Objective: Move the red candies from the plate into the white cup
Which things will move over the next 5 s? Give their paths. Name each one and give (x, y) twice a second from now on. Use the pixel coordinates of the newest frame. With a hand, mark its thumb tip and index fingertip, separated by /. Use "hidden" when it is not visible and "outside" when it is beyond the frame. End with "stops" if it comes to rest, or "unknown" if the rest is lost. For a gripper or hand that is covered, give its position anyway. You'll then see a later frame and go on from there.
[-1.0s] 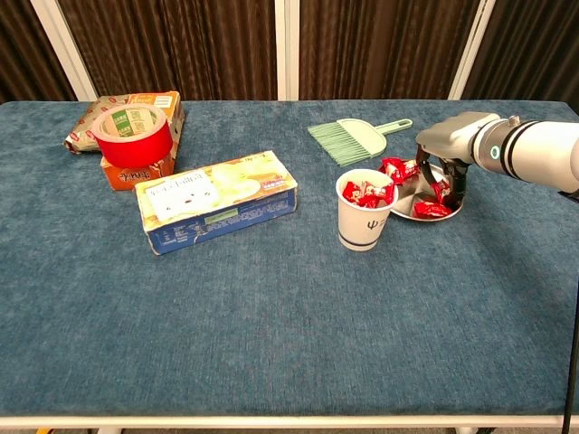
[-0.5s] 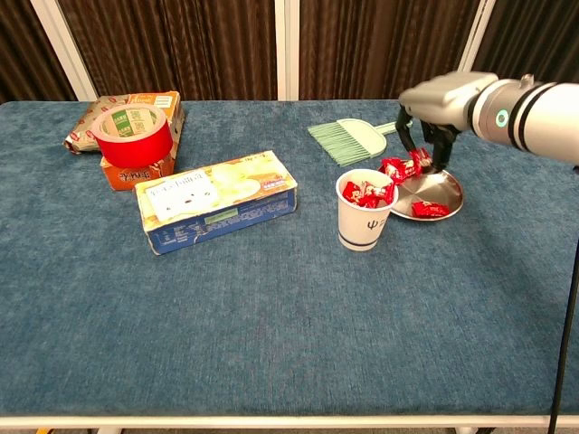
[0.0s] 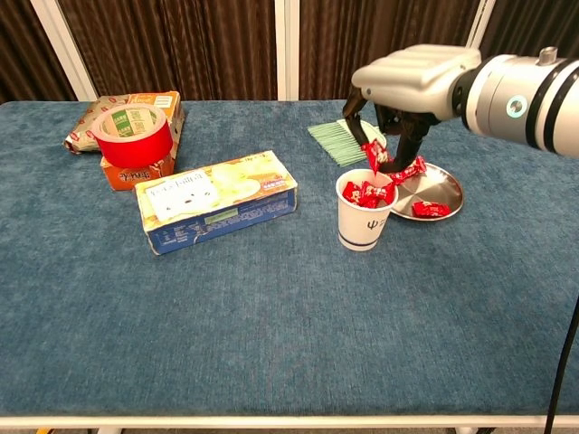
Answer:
red wrapped candy: (375, 156) (355, 191) stops
red wrapped candy: (408, 169) (408, 169) (408, 169) (408, 169) (408, 170) (409, 173) (410, 176) (410, 175) (398, 153) (379, 145) (370, 166)
robot hand: (365, 146)/(387, 168) (358, 154)/(383, 183) (394, 139)/(417, 166) (414, 153)/(435, 176) (406, 160)/(429, 180) (407, 165)/(430, 181) (406, 169)/(425, 184) (408, 167)/(422, 183) (393, 146)/(408, 161) (371, 138)/(388, 155) (359, 149)/(380, 174)

